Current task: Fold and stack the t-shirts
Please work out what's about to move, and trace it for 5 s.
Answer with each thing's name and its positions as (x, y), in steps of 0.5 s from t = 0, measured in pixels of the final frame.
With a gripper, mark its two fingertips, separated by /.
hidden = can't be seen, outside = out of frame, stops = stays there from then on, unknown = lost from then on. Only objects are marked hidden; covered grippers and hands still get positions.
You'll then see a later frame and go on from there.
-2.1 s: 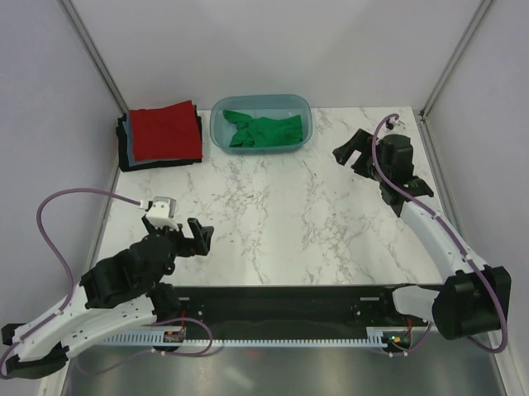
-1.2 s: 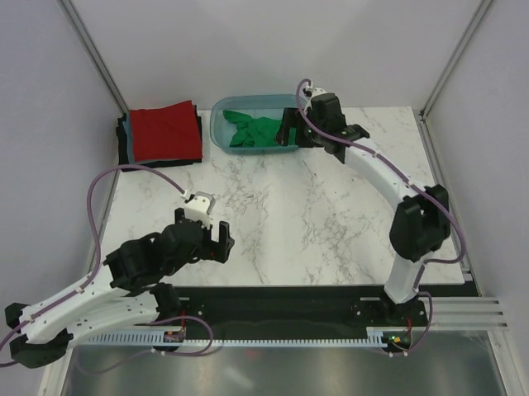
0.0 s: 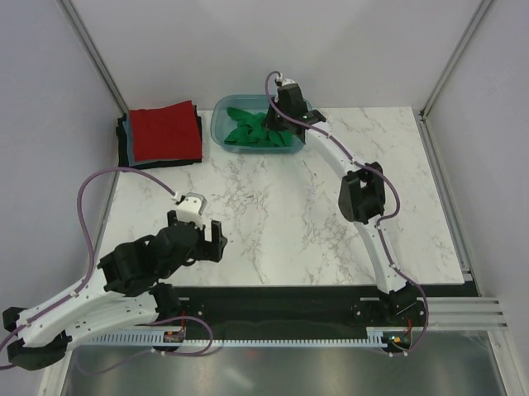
green t-shirt: (260, 130) (286, 93) (306, 184) (306, 185) (306, 185) (306, 185) (305, 185) (299, 186) (308, 187) stops
robot's left gripper: (199, 232)/(226, 239) (195, 231)/(221, 236) (194, 231)/(220, 236) (193, 231)/(220, 236) (191, 230)/(217, 235) (190, 230)/(216, 235) (191, 229)/(217, 234) (210, 217)/(239, 223) (244, 176)/(267, 176) (244, 171)/(258, 170) (249, 172)/(259, 171)
robot's right gripper: (265, 123)/(265, 123) (325, 76)/(343, 81) (366, 187)/(386, 205) (290, 197)/(315, 199) (256, 183)/(280, 182) (270, 188)/(283, 188) (282, 185)/(282, 185) (357, 203)/(357, 203) (367, 217)/(367, 217) (359, 221)/(359, 221) (359, 221)/(359, 221)

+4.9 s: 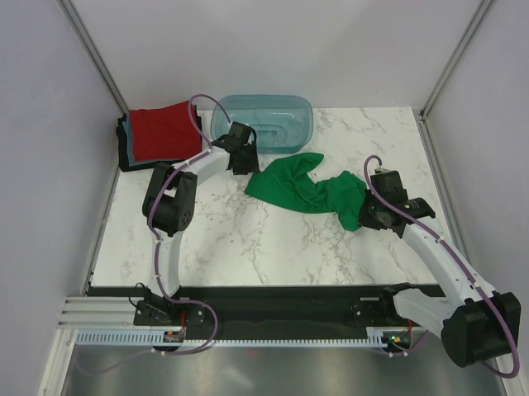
green t-shirt: (308, 188) (308, 188) (306, 185) (307, 176) (305, 203) (300, 241) (299, 246) (299, 246) (299, 246) (299, 245) (299, 241)
robot's left gripper: (248, 173)/(259, 171) (256, 172)/(257, 172) (251, 164)/(251, 164) (205, 118)/(205, 118) (127, 146)/(127, 146) (168, 235)/(189, 228) (220, 215)/(241, 210) (273, 193)/(290, 193) (282, 204)/(295, 206) (287, 205)/(287, 206) (284, 193)/(284, 193)
robot's right gripper: (359, 221)/(359, 221) (359, 222)/(359, 222) (359, 202)/(359, 202) (402, 125)/(402, 125) (434, 127)/(434, 127) (390, 186)/(390, 186) (368, 210)/(368, 210) (364, 214)/(364, 214) (365, 214)/(365, 214) (365, 215)/(365, 215) (364, 199)/(364, 199)

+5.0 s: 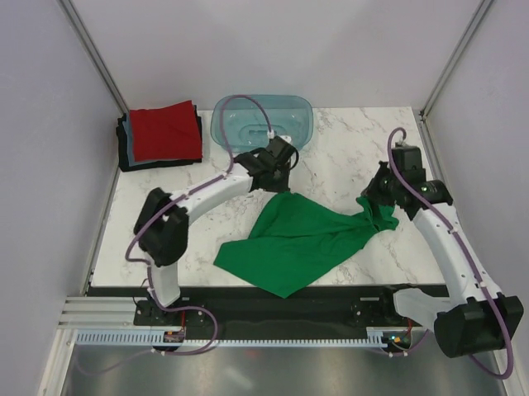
green t-shirt: (299, 241) (296, 157) (350, 210) (323, 236) (301, 234) (298, 226) (298, 226) (298, 225) (298, 221) stops
robot's left gripper: (283, 189)/(283, 189) (197, 120)/(197, 120) (117, 161)/(117, 161) (175, 138)/(175, 138) (188, 193)/(213, 186) (197, 208)/(220, 202) (200, 245)/(218, 237) (203, 242)/(218, 234) (205, 241)/(218, 234) (206, 241)/(219, 234) (207, 234)/(221, 228)
robot's right gripper: (364, 193)/(364, 193) (437, 96)/(437, 96) outside (480, 93)/(480, 93) (362, 157)/(391, 165) (345, 192)/(371, 201) (323, 161)/(343, 172) (318, 148)/(336, 159) (315, 130)/(327, 144) (327, 85)/(322, 102) (348, 151)/(368, 165)

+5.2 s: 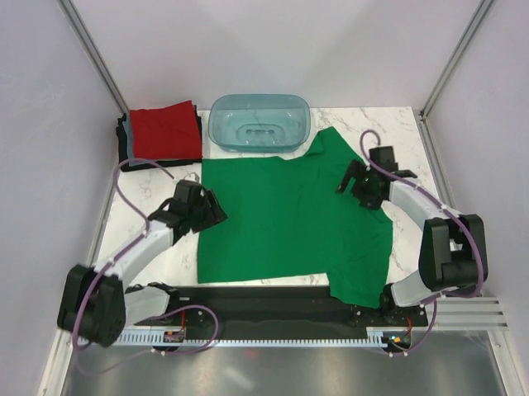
green t-shirt: (298, 219) (298, 208) (293, 192) (293, 192) (293, 192) (293, 192) (294, 193) (293, 197) (292, 196) (291, 188) (291, 186)
robot's left gripper: (211, 223)/(226, 216) (219, 204)/(234, 198) (207, 186)/(222, 179) (193, 241)/(207, 230) (192, 250)/(205, 239) (199, 238)/(204, 234) (203, 233)/(203, 233) (197, 231)/(197, 231) (196, 229)/(196, 229) (193, 203)/(194, 203) (187, 208)/(203, 196)
robot's right gripper: (337, 191)/(360, 203) (326, 187)/(349, 196) (329, 173)/(352, 182) (352, 231)/(377, 245) (352, 246)/(375, 261) (358, 253)/(358, 253) (360, 251)/(360, 251) (372, 243)/(372, 243) (373, 227)/(373, 227) (364, 179)/(364, 179) (359, 175)/(383, 189)

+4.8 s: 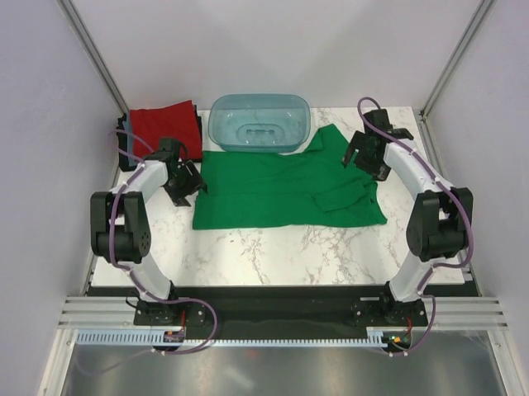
green t-shirt: (291, 186) (291, 186) (291, 184) (290, 182) (288, 203) (288, 220) stops
robot's left gripper: (191, 204)/(207, 193) (189, 233)/(204, 221) (194, 229)/(207, 218) (200, 211)/(200, 211) (189, 228)/(189, 228) (180, 244)/(197, 224) (174, 223)/(196, 208) (175, 219)/(196, 207) (174, 218)/(196, 206) (173, 218)/(194, 206) (180, 202)/(193, 193)
robot's right gripper: (348, 166)/(373, 178) (359, 213)/(379, 227) (364, 212)/(379, 224) (376, 205)/(376, 205) (377, 233)/(377, 233) (362, 228)/(381, 249) (345, 173)/(365, 189) (326, 143)/(341, 152) (325, 144)/(338, 149) (324, 149)/(328, 151) (328, 159)/(328, 159)

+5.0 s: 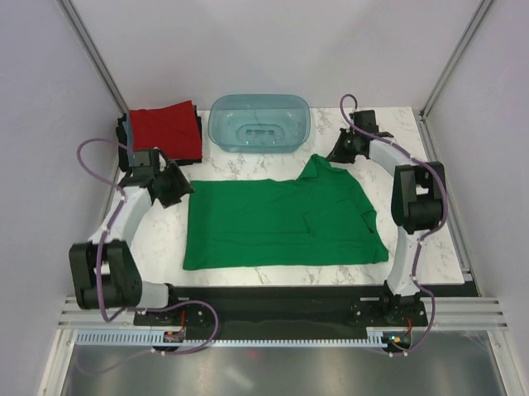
green t-shirt: (287, 220) (284, 222) (284, 223) (284, 223) (282, 229) (284, 234) (285, 235) (286, 236) (286, 236) (290, 219) (311, 198)
robot's left gripper: (181, 199)/(194, 190) (184, 189)/(197, 181) (193, 183)/(195, 181) (197, 185)/(197, 185) (193, 189)/(193, 189) (187, 198)/(187, 198) (184, 211)/(184, 211) (167, 221)/(183, 208) (207, 219)/(223, 212) (223, 227)/(237, 221) (277, 251)/(292, 247)
robot's right gripper: (328, 159)/(328, 159) (326, 171)/(326, 171) (327, 178)/(327, 178) (338, 178)/(338, 178) (348, 206)/(348, 206) (360, 218)/(360, 218) (371, 228)/(371, 228) (362, 224)/(383, 239) (333, 225)/(353, 241) (342, 186)/(357, 205) (340, 129)/(354, 146)

